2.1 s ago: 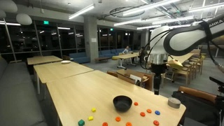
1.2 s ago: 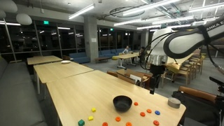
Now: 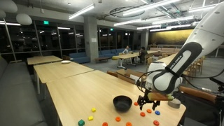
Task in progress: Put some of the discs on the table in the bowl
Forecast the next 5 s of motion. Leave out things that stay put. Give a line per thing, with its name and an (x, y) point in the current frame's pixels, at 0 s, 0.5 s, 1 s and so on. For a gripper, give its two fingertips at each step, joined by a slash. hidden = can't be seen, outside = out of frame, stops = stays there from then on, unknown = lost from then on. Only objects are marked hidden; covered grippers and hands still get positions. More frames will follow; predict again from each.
red disc: (143, 114) (143, 114) (143, 114) (143, 114) (143, 114) (143, 114) (143, 114) (142, 108) (136, 99) (129, 96) (123, 101)
gripper: (153, 110)/(141, 110) (153, 115)/(141, 113) (151, 115)/(139, 114) (150, 114)/(139, 113) (149, 115)/(138, 113) (148, 116)/(139, 115) (145, 115)/(140, 114) (146, 109)/(141, 109) (139, 99)/(134, 98) (130, 97)/(125, 95) (129, 97)/(123, 96)

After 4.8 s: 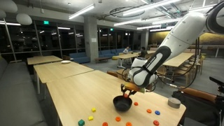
red disc: (126, 95) (121, 105) stops
gripper: (128, 97)/(123, 95) (133, 99)/(125, 96) (144, 100)/(134, 97) (149, 103)/(138, 100) (145, 102)/(135, 99) (144, 103)/(134, 100) (142, 104)/(133, 101) (141, 105)/(132, 102) (140, 105)/(131, 102) (139, 105)/(132, 103) (137, 105)/(133, 103)

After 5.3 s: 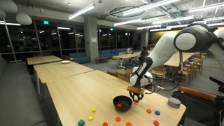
red disc: (136, 101) (132, 100) (128, 99) (124, 99) (126, 106) (124, 106) stops
gripper: (138, 102)/(134, 101) (135, 97)/(131, 95) (126, 100)/(121, 98) (127, 100)/(122, 98) (132, 100)/(123, 96) (141, 102)/(131, 99) (152, 109)/(141, 105) (156, 113)/(145, 108) stops

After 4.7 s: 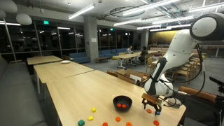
orange disc: (149, 111) (149, 111) (149, 111) (149, 111) (149, 111) (146, 109) (141, 104) (132, 97) (127, 100) (125, 106) (122, 107)
gripper: (155, 114)/(145, 109) (155, 114)/(145, 109) (155, 113)/(145, 109) (153, 113)/(143, 109) (152, 112)/(144, 110) (149, 111)/(144, 109) (144, 105)/(139, 104) (135, 98)/(130, 97) (128, 97)/(124, 96) (132, 98)/(123, 94) (144, 99)/(134, 96)

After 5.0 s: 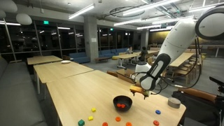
blue disc: (158, 112) (158, 112) (158, 112) (158, 112) (158, 112) (158, 112) (158, 112) (158, 112) (158, 112) (158, 111) (154, 106)
gripper: (144, 99)/(134, 96) (151, 104)/(141, 101) (155, 109)/(146, 103) (156, 113)/(147, 105) (158, 113)/(151, 105) (161, 115)/(154, 107) (162, 116)/(156, 109) (162, 117)/(156, 110) (161, 117)/(156, 110) (159, 114)/(156, 110) (155, 108)/(152, 104)

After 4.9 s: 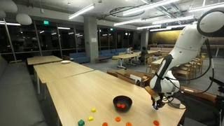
blue disc: (155, 107) (142, 99) (129, 90) (123, 91) (122, 95) (122, 100) (123, 104) stops
gripper: (157, 109)/(153, 106) (144, 98)/(141, 95) (130, 92)/(127, 89) (123, 94)/(120, 90) (127, 96)/(121, 90) (132, 100)/(123, 94) (145, 103)/(134, 101) (156, 111)/(143, 108) (156, 117)/(144, 110) (156, 122)/(146, 114) (155, 125)/(147, 115)

